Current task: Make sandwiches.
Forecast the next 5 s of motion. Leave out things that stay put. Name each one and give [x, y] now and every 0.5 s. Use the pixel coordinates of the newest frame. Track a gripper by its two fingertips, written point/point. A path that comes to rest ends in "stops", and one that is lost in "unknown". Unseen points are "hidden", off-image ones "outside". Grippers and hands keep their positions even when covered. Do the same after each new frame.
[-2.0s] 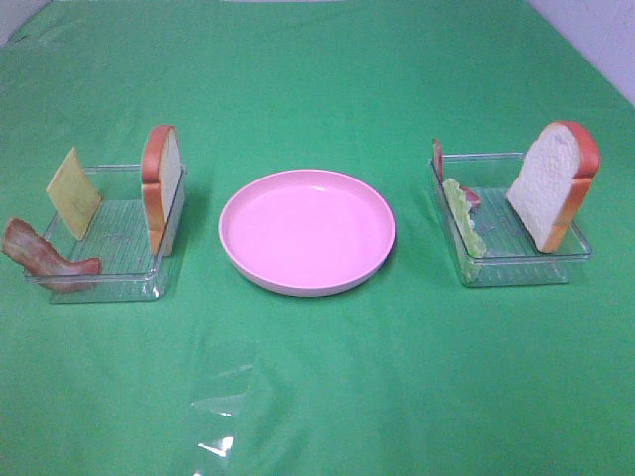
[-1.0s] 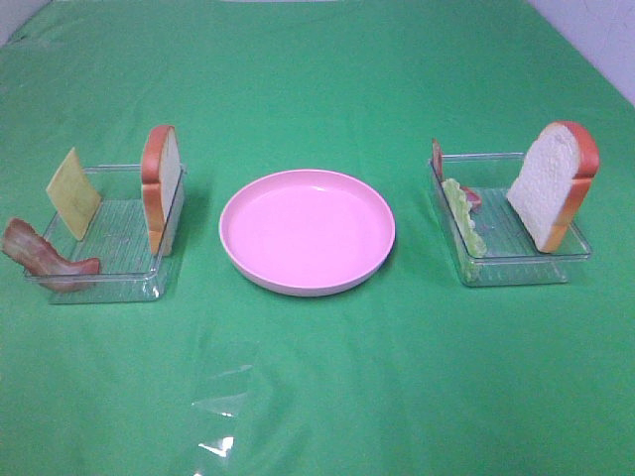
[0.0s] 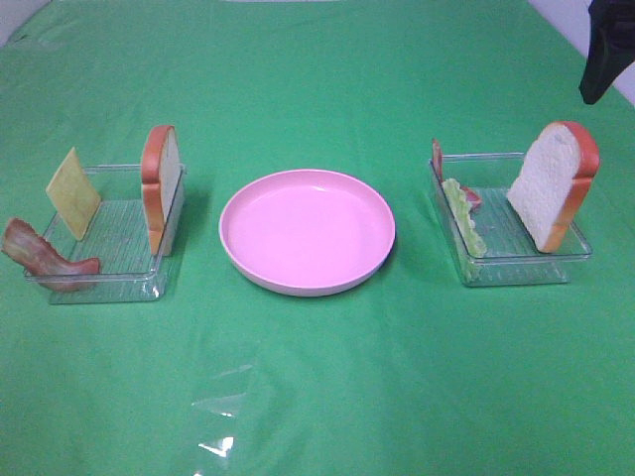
white bread slice: [553, 186] [553, 186] [553, 186] [555, 178] [561, 152] [558, 123] [522, 76] [395, 88] [285, 156] [287, 188] [288, 203]
right gripper: [588, 103]/[633, 94] [550, 129]/[629, 120] [527, 163]/[611, 155] [538, 166]/[600, 158] [556, 138]/[601, 131] [564, 105]/[596, 98] [533, 50]/[566, 42] [405, 62]/[439, 54] [293, 139]/[325, 131] [293, 172]/[323, 165] [294, 188]/[323, 180]

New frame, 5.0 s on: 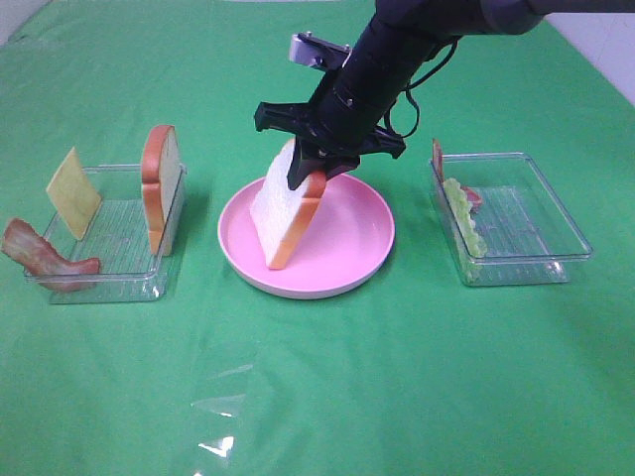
white bread slice: [288, 203] [302, 209] [316, 230] stops
green lettuce leaf: [463, 226] [463, 226] [463, 226] [463, 226] [463, 226] [463, 226] [463, 226] [463, 226] [463, 226] [471, 203] [485, 165]
right gripper: [294, 188]/[323, 180] [291, 194]/[350, 187] [298, 183]/[378, 176] [339, 122]/[426, 100] [371, 59]/[465, 31] [419, 98]/[514, 72] [462, 162]/[555, 144] [441, 193]/[529, 179] [432, 213]/[510, 202] [445, 194]/[503, 186] [468, 154]/[503, 148]

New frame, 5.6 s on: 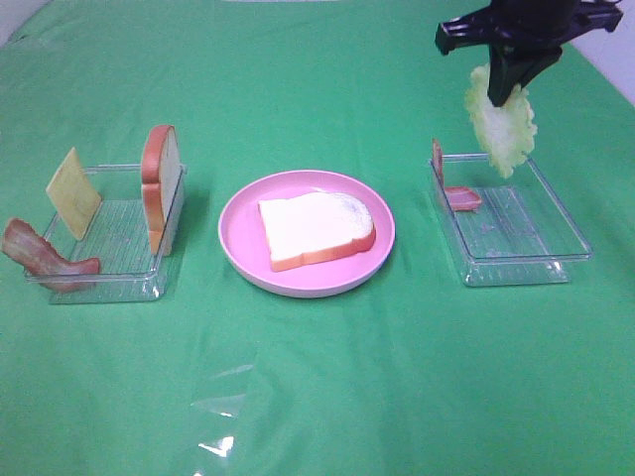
green lettuce leaf: [501, 120] [500, 98] [370, 111] [264, 158] [263, 179] [285, 195] [308, 213] [316, 220] stops
right gripper: [496, 105]/[503, 102] [495, 82]/[502, 80] [365, 96]/[372, 93] [254, 144]/[260, 142] [254, 167]/[260, 165] [284, 183]/[290, 181] [315, 200]/[320, 198] [290, 215]/[361, 186] [294, 207]/[370, 177] [337, 105]/[417, 80] [396, 91]/[479, 71]

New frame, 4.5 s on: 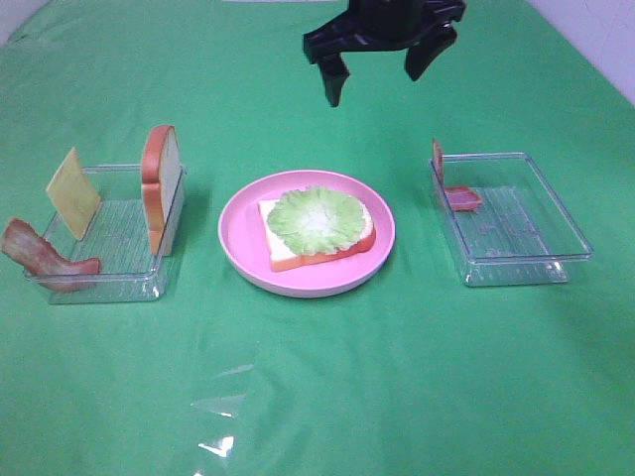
bacon strip: [449, 184] [449, 184] [449, 184] [449, 184] [449, 184] [448, 159] [444, 104] [428, 77] [303, 107] [262, 120] [256, 126]
right gripper: [333, 106]/[413, 80] [392, 92]/[475, 72] [397, 140]/[476, 119] [397, 171]/[473, 152] [419, 173]/[455, 164] [439, 142]/[445, 140] [443, 86]/[449, 84] [427, 53]/[432, 52] [309, 82]/[314, 80] [262, 95]/[267, 93] [256, 102]/[261, 100]

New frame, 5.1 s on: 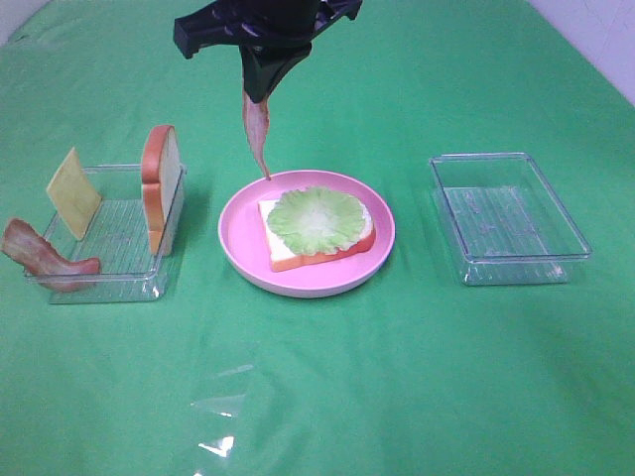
bacon strip: [256, 127] [256, 193] [280, 213] [287, 211] [294, 207] [297, 206] [302, 208] [310, 210] stops
right gripper: [255, 103]/[260, 101] [263, 170]/[267, 168] [301, 191]/[306, 189] [310, 185]/[315, 183] [316, 180]/[321, 178] [316, 180]/[321, 178] [307, 188]/[333, 169] [290, 190]/[354, 143] [371, 125]/[452, 83] outside outside

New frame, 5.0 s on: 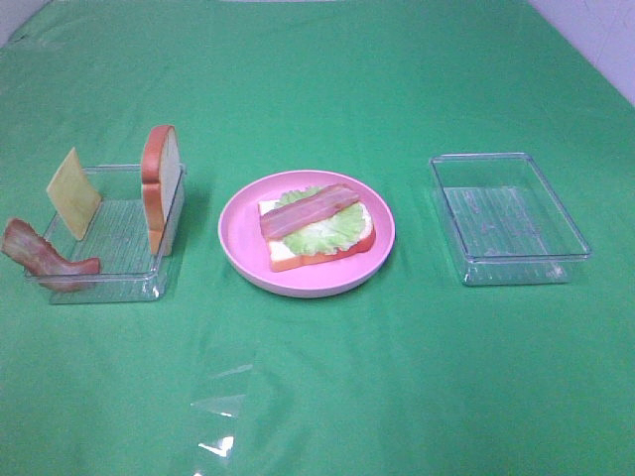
left gripper: outside outside outside outside outside outside outside outside outside [5, 186]/[0, 191] [60, 217]/[0, 223]

